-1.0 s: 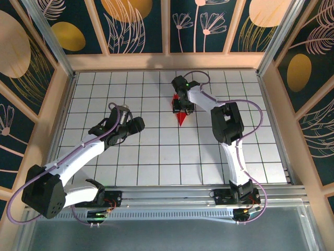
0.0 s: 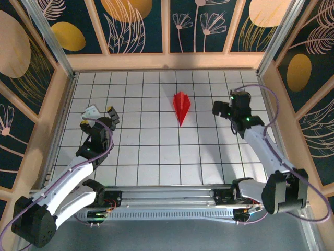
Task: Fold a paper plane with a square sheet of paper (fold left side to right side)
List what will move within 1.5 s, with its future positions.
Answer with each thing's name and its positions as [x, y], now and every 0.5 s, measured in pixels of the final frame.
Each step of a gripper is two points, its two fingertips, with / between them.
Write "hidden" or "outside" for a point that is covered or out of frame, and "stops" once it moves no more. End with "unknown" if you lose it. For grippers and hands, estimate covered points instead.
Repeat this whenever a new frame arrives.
robot's left gripper: [88, 118]/[107, 108] [81, 120]/[100, 112] [87, 120]/[106, 115] [85, 118]/[105, 114]
robot's right gripper: [217, 106]/[235, 109] [226, 119]/[243, 123] [226, 113]/[243, 116] [224, 113]/[241, 115]

